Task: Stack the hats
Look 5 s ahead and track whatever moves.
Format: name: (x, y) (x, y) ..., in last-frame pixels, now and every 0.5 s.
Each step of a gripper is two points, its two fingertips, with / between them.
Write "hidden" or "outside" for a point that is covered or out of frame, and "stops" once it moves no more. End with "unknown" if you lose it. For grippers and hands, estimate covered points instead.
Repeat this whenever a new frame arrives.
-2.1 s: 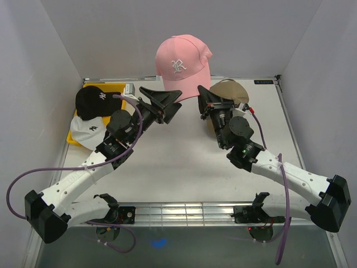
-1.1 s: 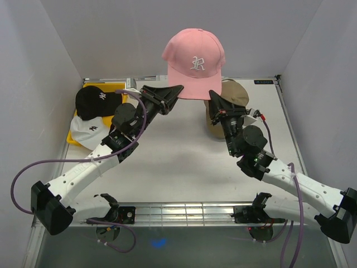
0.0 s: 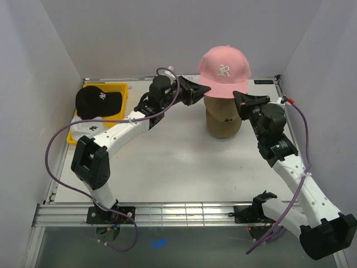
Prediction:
pink cap: (224, 71) (230, 82) (231, 88) (231, 93) (229, 100) (228, 104) (229, 106) (229, 108) stops
robot's left gripper: (208, 90)/(209, 88) (216, 102)/(217, 100) (219, 109)/(220, 107) (218, 115)/(219, 114) (216, 122)/(217, 121) (215, 127)/(216, 126) (216, 130)/(216, 129) (216, 133)/(217, 132) stops
robot's right gripper: (235, 92)/(235, 93) (244, 103)/(243, 103) (247, 109)/(247, 110) (245, 116)/(245, 117) (242, 123)/(242, 123) (241, 128)/(241, 128) (241, 130)/(241, 131) (241, 132)/(241, 133) stops

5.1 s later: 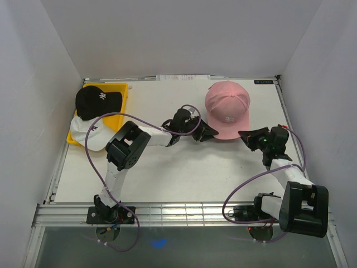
robot's left gripper: (214, 136)/(216, 133) (201, 140)/(205, 134) (197, 139)/(203, 133) (192, 135)/(198, 130) (188, 134)/(194, 129) (185, 136)/(191, 131) (180, 128)/(188, 125) (128, 127)/(141, 119) (81, 141)/(89, 128) (77, 136)/(85, 125) (79, 135)/(81, 132)
robot's right gripper: (241, 133)/(241, 133) (245, 132)/(246, 137) (244, 137)/(248, 145) (247, 128)/(251, 135) (233, 131)/(237, 136) (233, 127)/(238, 133) (241, 101)/(248, 105) (216, 95)/(223, 96) (192, 114)/(199, 113) (192, 121)/(199, 120) (192, 123)/(198, 121)

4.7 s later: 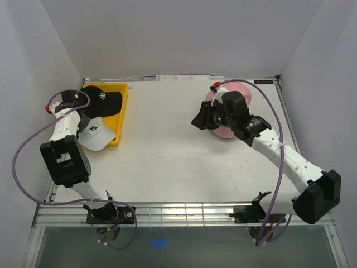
white cap: (92, 132) (92, 132) (88, 128) (104, 119) (120, 109) (135, 106) (151, 117) (165, 126) (168, 128) (169, 131) (170, 132)
black cap: (98, 103) (98, 103) (99, 103) (98, 109) (97, 114) (96, 117) stops
robot's left gripper: (76, 138)/(84, 128) (81, 133)/(81, 133) (74, 123)/(74, 123) (80, 114)/(80, 114) (104, 94)/(104, 94) (124, 91)/(124, 91) (147, 105)/(147, 105) (160, 112)/(160, 112) (163, 114)/(163, 114) (164, 116)/(164, 116) (166, 118)/(166, 118)
robot's right gripper: (192, 122)/(198, 121) (192, 123)/(198, 122) (191, 125)/(196, 124) (186, 120)/(191, 119) (175, 114)/(180, 114) (173, 108)/(179, 110) (171, 90)/(178, 89) (170, 104)/(179, 104) (174, 110)/(183, 110) (176, 103)/(184, 104) (175, 107)/(184, 109)

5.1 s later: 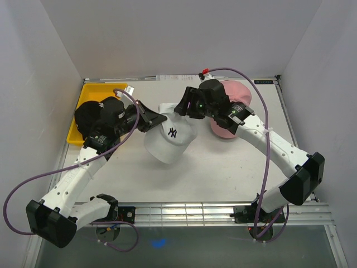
white cap: (170, 132) (172, 133) (173, 131) (176, 126) (194, 106) (221, 94) (230, 90) (231, 90) (232, 90) (234, 91) (235, 92)
robot's left gripper: (166, 118)/(166, 118) (169, 118)/(169, 118) (169, 119)/(169, 119) (171, 115)/(171, 115) (186, 91)/(186, 91) (215, 80)/(215, 80) (223, 78)/(223, 78) (223, 77)/(223, 77) (225, 81)/(225, 81) (227, 79)/(227, 79) (230, 78)/(230, 78)
robot's right gripper: (175, 109)/(185, 111) (176, 111)/(181, 112) (181, 107)/(181, 107) (188, 102)/(198, 104) (219, 90)/(230, 94) (244, 95)/(251, 102) (249, 100)/(255, 109) (250, 97)/(254, 107) (250, 94)/(254, 103) (250, 94)/(253, 103) (249, 91)/(251, 100)

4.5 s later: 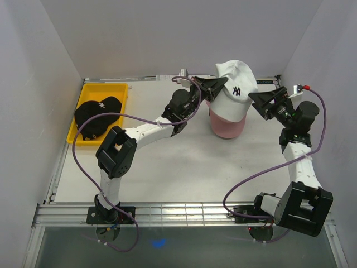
white cap: (234, 91) (235, 92) (237, 93) (239, 88) (240, 81) (238, 74) (234, 73) (233, 74) (235, 77) (240, 76) (239, 76)
robot's left gripper: (227, 79)/(227, 79) (230, 78)/(230, 78) (231, 79)/(231, 79) (224, 84)/(224, 84) (215, 88)/(216, 81) (207, 92)/(208, 85) (219, 96)/(220, 88) (224, 93)/(224, 90) (228, 91)/(227, 90) (229, 85)/(229, 84) (228, 85)/(228, 84)
robot's right gripper: (250, 93)/(253, 102) (249, 91)/(251, 99) (251, 89)/(251, 95) (252, 81)/(251, 82) (254, 68)/(253, 69) (251, 61)/(250, 62) (250, 58)/(249, 59) (249, 64)/(248, 65) (248, 68)/(244, 73) (242, 77)/(240, 85) (240, 86)/(239, 95)

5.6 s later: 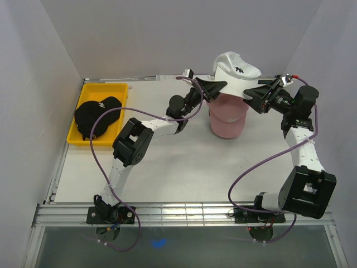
white cap: (236, 75) (234, 76) (234, 78) (239, 76) (239, 71) (238, 81) (234, 91) (231, 97) (232, 101) (233, 105) (233, 107)
robot's left gripper: (226, 83)/(226, 82) (224, 88)/(224, 87) (225, 94)/(225, 93) (231, 87)/(231, 86) (232, 86)/(232, 85) (230, 98)/(230, 97) (225, 110)/(224, 109) (221, 119)/(221, 118) (222, 124)/(222, 123) (224, 128)/(224, 127) (225, 131)/(225, 129)
robot's right gripper: (245, 90)/(244, 98) (247, 91)/(246, 95) (248, 95)/(248, 97) (254, 88)/(254, 90) (257, 83)/(257, 85) (253, 97)/(253, 98) (248, 110)/(248, 111) (244, 120)/(244, 121) (246, 125)/(246, 126) (247, 130)/(247, 131) (248, 132)/(249, 133)

